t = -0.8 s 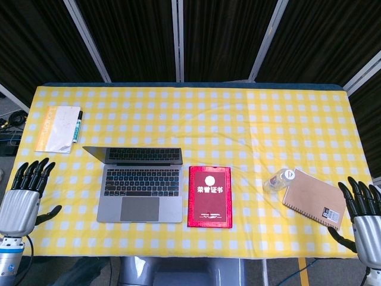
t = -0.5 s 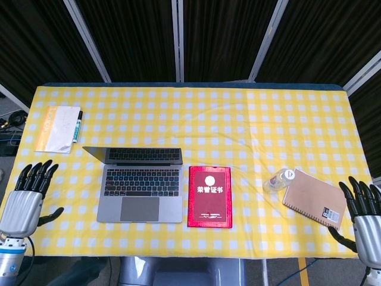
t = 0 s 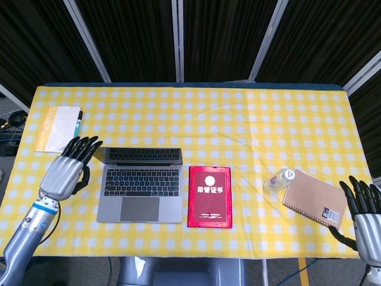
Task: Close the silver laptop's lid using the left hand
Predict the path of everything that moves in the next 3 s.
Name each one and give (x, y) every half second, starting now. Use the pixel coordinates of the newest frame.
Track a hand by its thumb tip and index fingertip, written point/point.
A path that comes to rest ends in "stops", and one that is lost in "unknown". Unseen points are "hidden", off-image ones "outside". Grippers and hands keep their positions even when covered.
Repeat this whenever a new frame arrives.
silver laptop: (139, 184) (139, 185) (140, 191) stops
left robot hand: (85, 167)/(102, 142) (107, 158)/(124, 144) (109, 166)/(126, 159) (109, 189)/(126, 185) (115, 203)/(131, 201) (122, 212)/(137, 212) (126, 212)/(141, 212)

